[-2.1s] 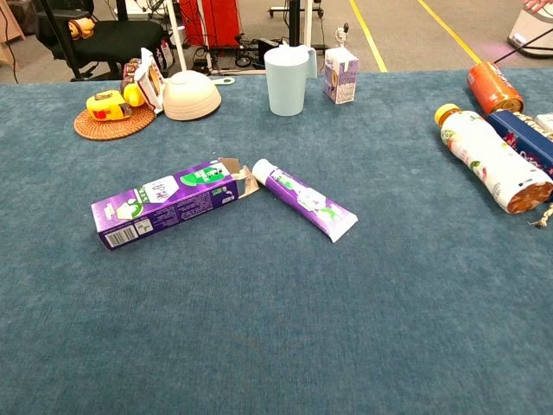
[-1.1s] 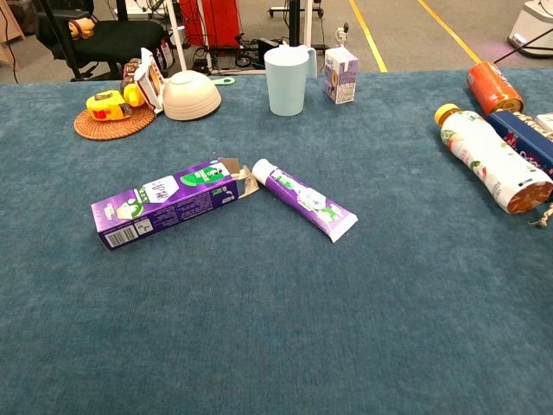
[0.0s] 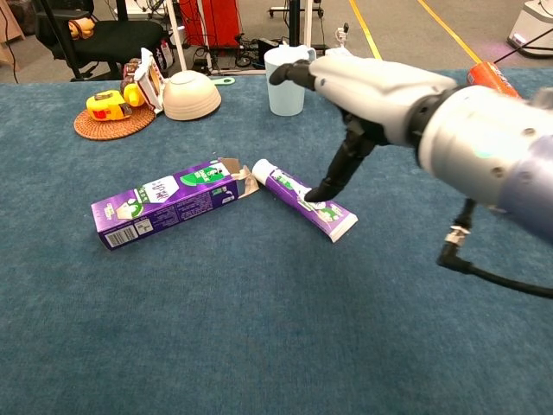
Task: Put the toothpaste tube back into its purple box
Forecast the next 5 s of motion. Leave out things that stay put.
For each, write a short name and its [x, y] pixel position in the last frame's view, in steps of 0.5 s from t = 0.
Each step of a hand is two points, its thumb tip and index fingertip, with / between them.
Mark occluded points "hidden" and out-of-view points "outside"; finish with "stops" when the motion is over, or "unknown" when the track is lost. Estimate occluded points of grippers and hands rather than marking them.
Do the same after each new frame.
purple toothpaste tube: [305, 200] [305, 200] [305, 200] [305, 199] [307, 188] [308, 183] [308, 183] [308, 183] [308, 183] [304, 183] [325, 154]
right robot hand: [307, 198]/[271, 81] [299, 213]/[259, 114] [302, 228]/[265, 137] [310, 224]/[279, 135] [323, 203]/[288, 117] [325, 198]/[295, 125] [320, 207]/[301, 154] [316, 206]/[306, 167] [315, 198]/[307, 166] [309, 194]/[302, 167] [328, 167]/[321, 139]

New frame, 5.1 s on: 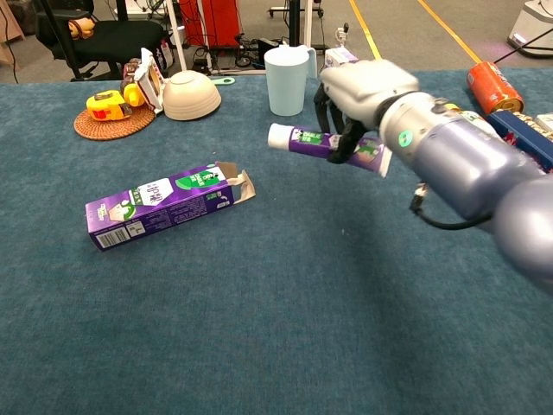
purple toothpaste tube: [330, 147] [378, 132] [394, 122] [404, 120] [411, 123] [419, 123] [431, 115] [456, 104] [447, 106] [421, 116] [398, 123]
purple toothpaste box: [164, 206] [164, 206] [164, 206] [164, 206] [165, 203] [173, 180] [187, 143] [193, 121] [200, 110] [212, 112] [223, 117]
left robot hand: outside [25, 215]/[49, 109] [130, 230]/[142, 136] [139, 239]/[150, 151] [148, 234]/[159, 177] [152, 207]/[167, 154] [157, 170]/[186, 110] [159, 148]/[195, 87] [165, 138]/[200, 76] [178, 141]/[211, 80] [189, 146]/[220, 84]
right robot hand: [333, 160]/[326, 132] [379, 145]/[373, 116] [397, 135]/[392, 105] [407, 134]/[403, 104] [413, 137]/[410, 107] [419, 137]/[416, 106] [432, 130]/[429, 97] [457, 119]/[456, 85] [447, 122]/[446, 87] [423, 131]/[421, 97] [401, 138]/[399, 105]

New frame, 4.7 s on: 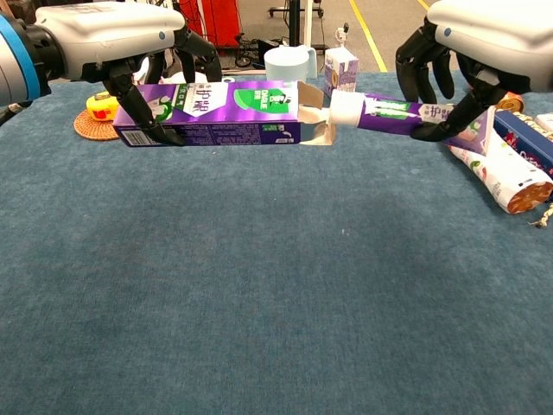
purple toothpaste tube: [412, 119] [388, 125] [379, 124] [383, 127] [386, 131] [385, 130] [391, 130] [391, 132] [389, 137] [380, 141] [364, 134]
purple toothpaste box: [217, 113] [227, 119] [230, 118] [227, 118] [233, 123] [239, 128] [238, 131] [243, 130] [249, 132] [257, 136] [265, 137]
left robot hand: [182, 143]/[215, 81] [193, 148]/[224, 86] [196, 149]/[227, 86] [193, 147]/[226, 85] [199, 151]/[231, 91] [206, 156]/[239, 96] [204, 158]/[238, 99] [210, 158]/[243, 99] [215, 159]/[247, 101] [224, 163]/[256, 105] [232, 165]/[264, 105]
right robot hand: [414, 134]/[411, 101] [393, 140]/[391, 108] [384, 141]/[381, 109] [389, 144]/[385, 114] [393, 146]/[388, 117] [391, 146]/[386, 118] [399, 144]/[394, 117] [398, 146]/[392, 119] [394, 151]/[387, 124] [379, 158]/[370, 132] [370, 154]/[357, 127]

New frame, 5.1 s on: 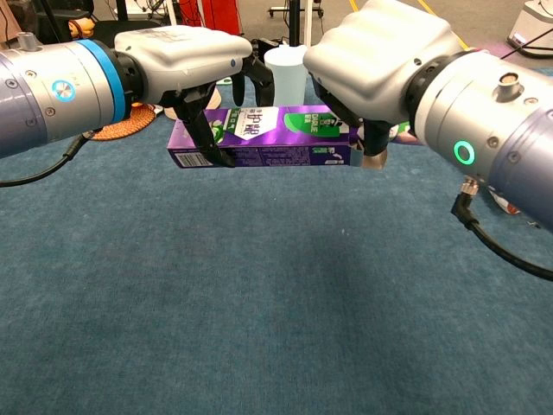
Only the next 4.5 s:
purple toothpaste tube: [361, 132] [349, 121] [342, 109] [340, 76] hidden hidden hidden hidden hidden hidden
purple toothpaste box: [267, 137] [267, 135] [266, 137] [278, 137] [298, 131] [300, 105] [253, 116] [216, 156] [238, 195] [238, 195]
left robot hand: [233, 165]/[265, 105] [237, 164]/[264, 104] [240, 169]/[264, 108] [257, 174]/[272, 114] [272, 171]/[286, 110] [274, 150]/[280, 86] [228, 151]/[243, 90] [198, 182]/[210, 133] [204, 185]/[232, 99] [154, 148]/[177, 43]
right robot hand: [369, 152]/[355, 125] [360, 144]/[346, 119] [356, 131]/[334, 102] [354, 98]/[304, 48] [372, 23]/[351, 12] outside outside [494, 61]/[468, 9] [519, 90]/[505, 39] [538, 118]/[551, 65]

